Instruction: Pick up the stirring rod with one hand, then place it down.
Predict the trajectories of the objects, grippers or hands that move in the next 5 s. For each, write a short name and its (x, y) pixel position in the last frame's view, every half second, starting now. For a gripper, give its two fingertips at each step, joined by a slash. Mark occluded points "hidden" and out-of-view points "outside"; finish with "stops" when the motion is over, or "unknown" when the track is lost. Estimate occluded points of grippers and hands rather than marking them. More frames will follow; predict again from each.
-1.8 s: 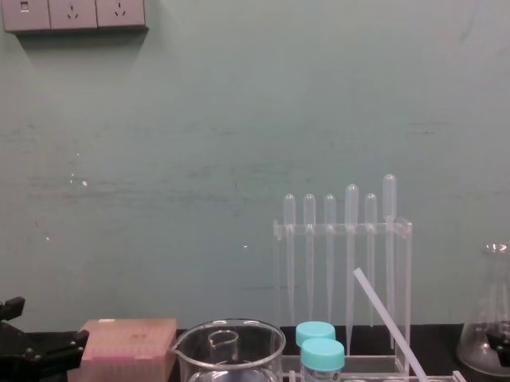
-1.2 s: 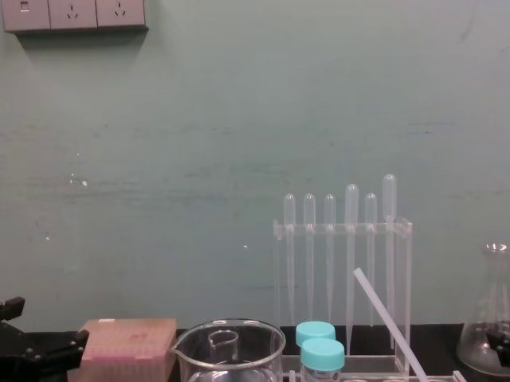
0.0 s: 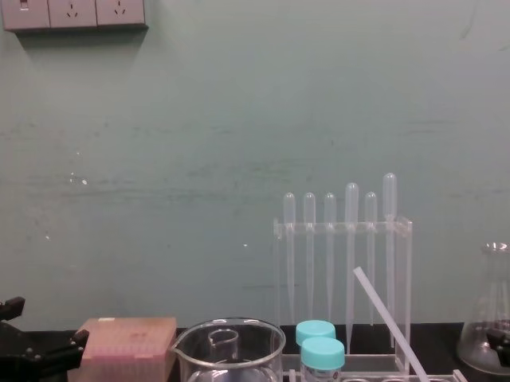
white stirring rod: (414, 361) (414, 361) (414, 361) (414, 361) (414, 361) (414, 361) (414, 361) (414, 361) (414, 361) (415, 360) (416, 312)
right black gripper: (490, 338)/(508, 305) (490, 338)/(508, 305) (493, 326)/(508, 290) (468, 289)/(497, 247) (401, 281)/(450, 238) (362, 319)/(399, 287) (350, 333)/(385, 308) (352, 331)/(384, 309) (359, 326)/(380, 312) (370, 321)/(375, 317) (374, 265)/(379, 261)

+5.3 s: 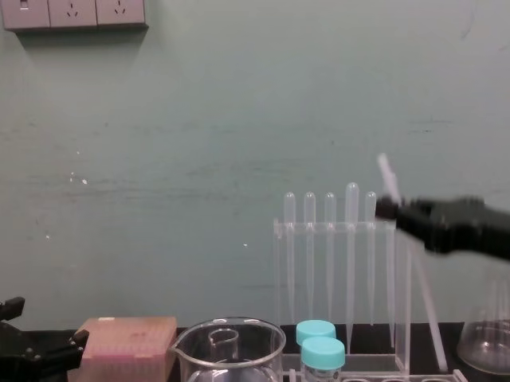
white stirring rod: (416, 263) (429, 188) (443, 240) stops
right black gripper: (378, 209)/(383, 206) (405, 135)/(412, 131) (416, 185)/(422, 181) stops

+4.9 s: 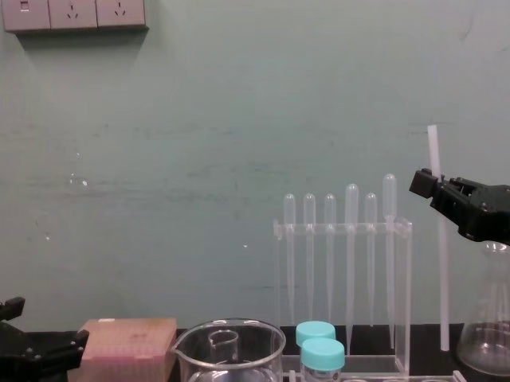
white stirring rod: (441, 237) (440, 250) (431, 277) (420, 321) (415, 353) (415, 356) (414, 360) stops
right black gripper: (414, 183)/(420, 179) (410, 193)/(416, 190) (395, 225)/(402, 220) (381, 271)/(386, 267) (373, 310)/(379, 305) (367, 313)/(379, 300) (362, 315)/(380, 296) (358, 292)/(386, 265) (410, 225)/(452, 198) (466, 316)/(508, 283) (467, 322)/(508, 290)

